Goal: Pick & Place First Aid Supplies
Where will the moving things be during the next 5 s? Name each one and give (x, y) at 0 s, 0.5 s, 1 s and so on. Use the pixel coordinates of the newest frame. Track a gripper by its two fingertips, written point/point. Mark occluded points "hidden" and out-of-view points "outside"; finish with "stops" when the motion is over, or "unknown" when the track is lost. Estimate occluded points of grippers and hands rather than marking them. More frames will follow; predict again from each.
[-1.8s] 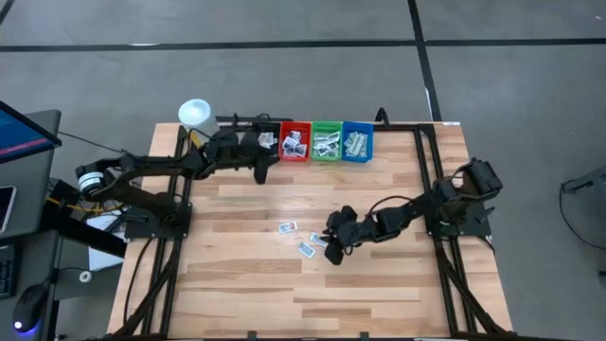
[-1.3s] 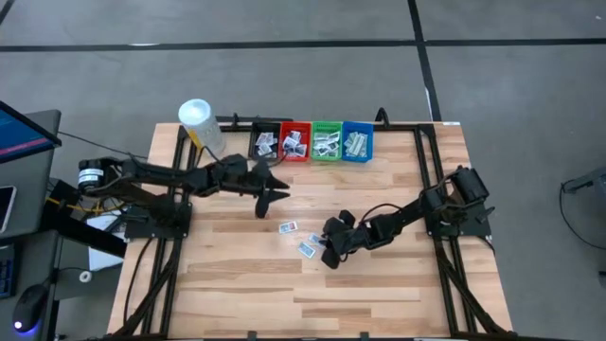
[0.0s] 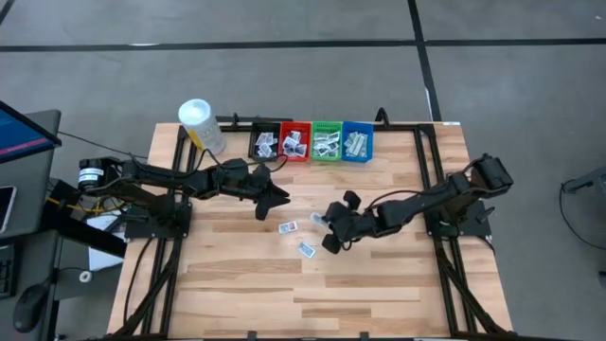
small white and blue packet: (319, 221) (312, 207) (306, 202) (304, 199) (302, 197) (300, 196) (300, 196) (301, 196) (302, 196) (301, 189) (285, 159)
robot's left gripper: (289, 196)/(290, 201) (289, 199)/(289, 201) (291, 195)/(290, 198) (291, 194)/(291, 198) (292, 193)/(291, 198) (294, 193)/(293, 197) (300, 195)/(299, 199) (300, 196)/(300, 197) (300, 196)/(300, 197) (299, 191)/(299, 191) (288, 156)/(288, 156)
robot's right gripper: (323, 220)/(323, 220) (315, 206)/(315, 206) (308, 200)/(308, 200) (307, 199)/(307, 199) (305, 196)/(305, 196) (304, 196)/(304, 196) (304, 196)/(304, 196) (304, 196)/(304, 196) (304, 198)/(304, 196) (305, 204)/(309, 195) (309, 206)/(313, 197)

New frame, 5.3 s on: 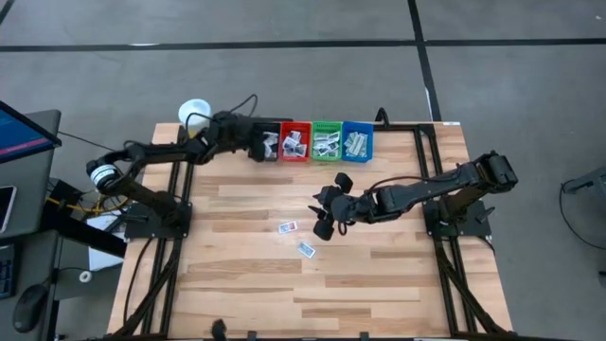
small white and blue packet: (306, 250) (306, 250) (306, 250) (306, 250) (306, 250) (306, 250) (306, 250) (306, 250) (306, 250) (306, 226) (307, 203)
robot's left gripper: (271, 137)/(271, 137) (261, 133)/(262, 134) (259, 136)/(263, 139) (273, 159)/(276, 163) (287, 199)/(287, 205) (288, 210)/(288, 217) stops
robot's right gripper: (309, 208)/(313, 199) (310, 208)/(313, 199) (310, 208)/(313, 199) (308, 232)/(310, 223) (304, 253)/(305, 245) (305, 246)/(306, 239) (304, 247)/(304, 240) (302, 244)/(301, 237) (302, 249)/(301, 243) (301, 243)/(301, 243) (302, 207)/(302, 206)

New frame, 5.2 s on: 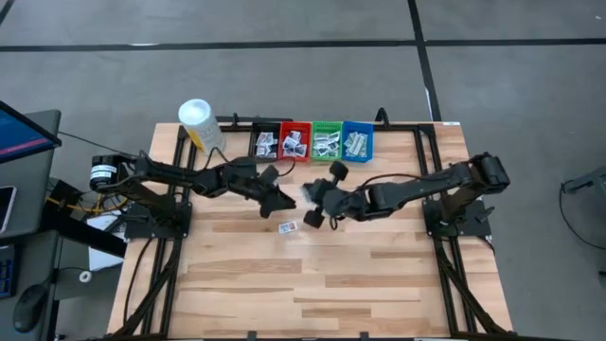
small white and blue packet: (307, 193) (308, 187) (307, 187) (306, 187) (306, 187) (306, 186) (303, 182) (290, 164) (275, 144) (271, 144) (268, 144)
robot's left gripper: (294, 204)/(295, 208) (301, 193)/(300, 196) (303, 186)/(303, 189) (305, 184)/(305, 188) (308, 184)/(308, 187) (308, 186)/(308, 186) (307, 184)/(307, 184) (296, 165)/(296, 165) (276, 139)/(276, 139) (265, 139)/(267, 140) (263, 141)/(268, 144)

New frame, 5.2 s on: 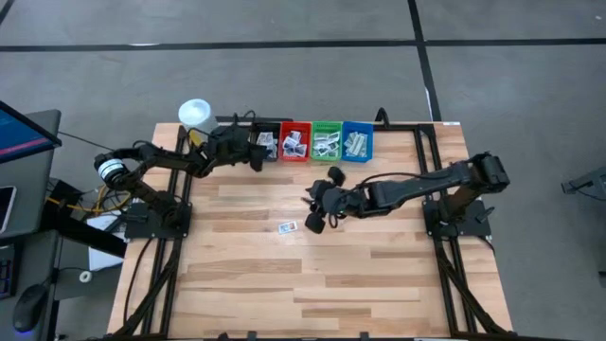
small white and blue packet: (288, 227) (288, 227) (287, 228) (288, 226) (289, 221) (287, 212) (284, 202) (281, 199) (281, 199) (278, 192) (272, 172)
robot's left gripper: (267, 147)/(272, 151) (273, 175)/(275, 182) (272, 196)/(272, 205) (272, 202)/(273, 210) (272, 202)/(273, 209) (274, 202)/(276, 205) (281, 196)/(282, 199) (281, 199)/(282, 203) (282, 199)/(282, 202) (282, 200)/(282, 200) (281, 188)/(281, 188)
robot's right gripper: (304, 198)/(307, 191) (293, 223)/(295, 216) (292, 229)/(293, 223) (298, 237)/(298, 233) (297, 232)/(297, 232) (295, 207)/(295, 207) (292, 203)/(292, 203) (285, 200)/(285, 200) stops

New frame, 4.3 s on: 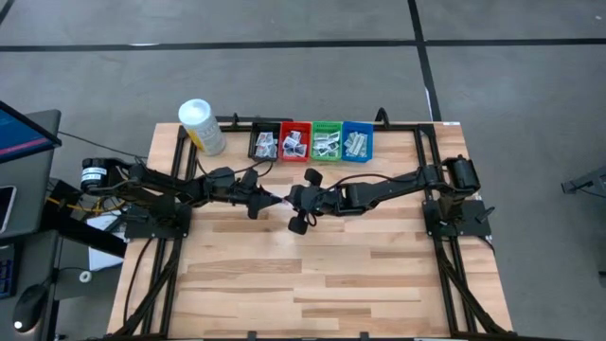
small white and blue packet: (281, 200) (274, 180) (267, 160) (263, 147) (261, 146) (261, 148) stops
robot's left gripper: (282, 199)/(282, 200) (282, 196)/(282, 196) (277, 174)/(278, 174) (261, 142)/(262, 143) (262, 135)/(265, 138) (268, 150)/(269, 153) (240, 153)/(241, 156) (239, 176)/(240, 177) (246, 208)/(246, 209) stops
robot's right gripper: (285, 200)/(285, 200) (286, 201)/(286, 200) (285, 207)/(289, 198) (294, 209)/(298, 201) (293, 208)/(298, 200) (297, 208)/(301, 201) (333, 199)/(337, 190) (351, 200)/(355, 191) (363, 208)/(363, 199) (377, 216)/(374, 208) (375, 223)/(372, 216)

